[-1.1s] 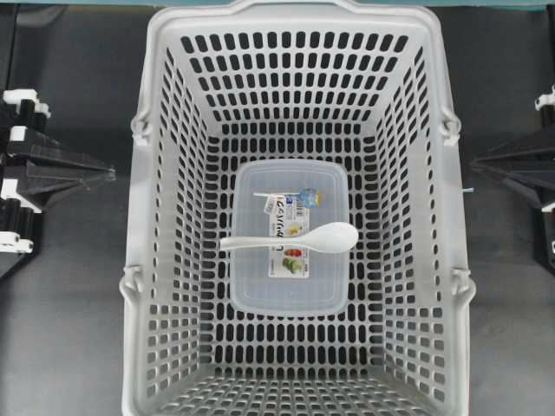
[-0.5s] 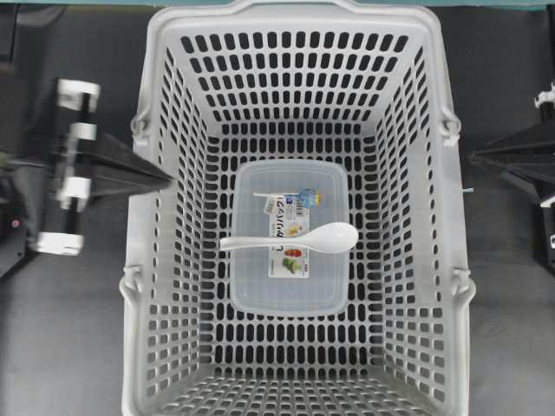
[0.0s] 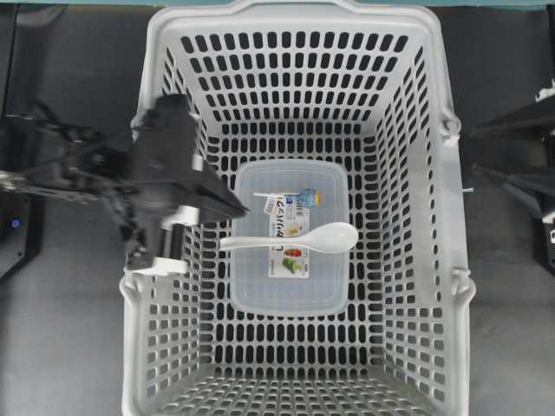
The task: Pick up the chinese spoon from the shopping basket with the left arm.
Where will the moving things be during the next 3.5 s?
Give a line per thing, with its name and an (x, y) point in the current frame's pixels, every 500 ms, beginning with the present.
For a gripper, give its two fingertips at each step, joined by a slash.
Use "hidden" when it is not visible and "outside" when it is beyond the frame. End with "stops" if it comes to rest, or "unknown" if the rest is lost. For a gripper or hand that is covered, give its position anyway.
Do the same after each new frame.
white chinese spoon: (297, 239) (297, 239) (297, 239) (297, 247) (304, 231) (307, 221) (308, 217) (308, 217)
robot's left gripper: (244, 210)/(243, 217) (263, 201)/(260, 267) (281, 221)/(278, 279) (280, 245)/(280, 258) (293, 224)/(292, 238) (284, 208)/(285, 224) stops

